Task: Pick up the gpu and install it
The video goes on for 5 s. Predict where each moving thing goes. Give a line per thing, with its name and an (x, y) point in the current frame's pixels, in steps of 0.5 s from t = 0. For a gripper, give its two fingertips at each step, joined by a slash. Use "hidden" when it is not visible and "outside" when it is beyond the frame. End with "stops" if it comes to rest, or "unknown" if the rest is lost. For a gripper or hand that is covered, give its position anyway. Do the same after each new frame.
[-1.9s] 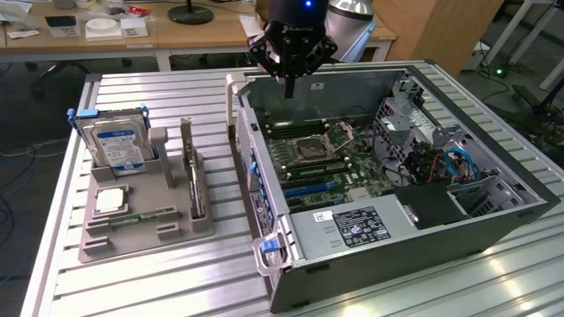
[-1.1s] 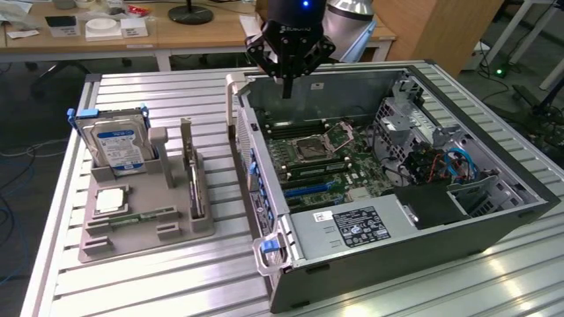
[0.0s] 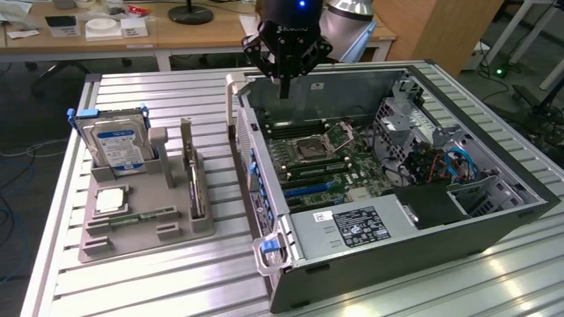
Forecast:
gripper: (282, 96)/(282, 96) (281, 96)/(280, 96) (280, 96)/(279, 96) (278, 96)/(278, 96) (277, 96)/(277, 96) (276, 97)/(276, 97) (274, 97)/(274, 97) stops

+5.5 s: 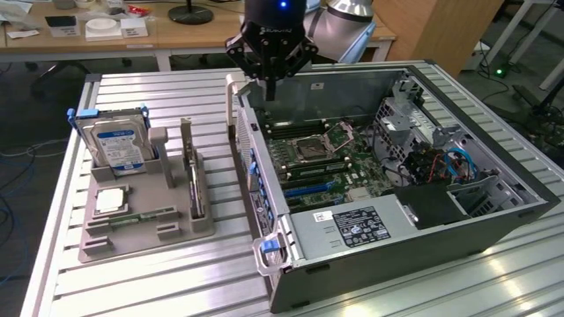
gripper: (268, 98)/(268, 98) (267, 98)/(267, 98) (265, 99)/(265, 99) (263, 99)/(263, 99) (261, 99)/(261, 99) (258, 100)/(258, 100) (256, 100)/(256, 100) (253, 100)/(253, 100) (252, 101)/(252, 101) (250, 101)/(250, 101) (247, 102)/(247, 102)

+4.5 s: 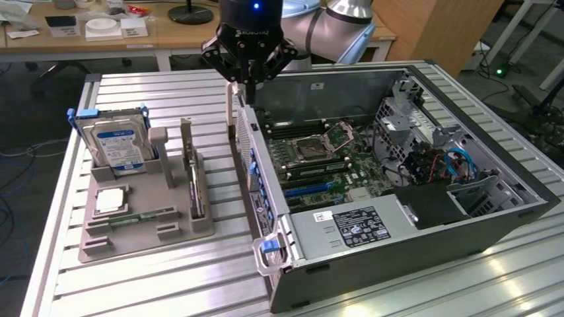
gripper: (250, 101)/(250, 101) (247, 102)/(247, 102) (244, 103)/(244, 103) (241, 104)/(241, 104) (238, 105)/(238, 105) (236, 106)/(236, 106) (234, 106)/(234, 106) (232, 107)/(232, 107) (230, 108)/(229, 108) (227, 109)/(227, 109) (225, 110)/(225, 110)

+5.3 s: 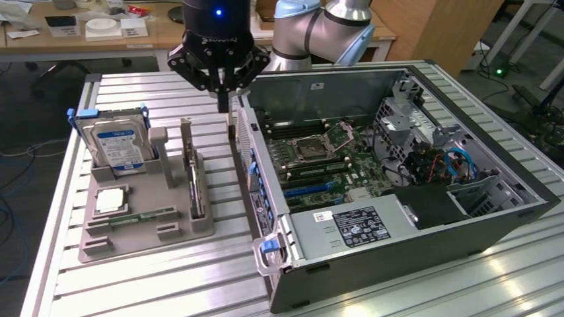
gripper: (224, 110)/(223, 110) (221, 111)/(221, 111) (219, 112)/(219, 112) (218, 113)/(217, 113) (216, 115)/(216, 115) (212, 116)/(212, 116) (204, 118)/(204, 118) (196, 119)/(195, 119) (187, 121)/(187, 121) (182, 121)/(182, 121) (182, 122)/(182, 122)

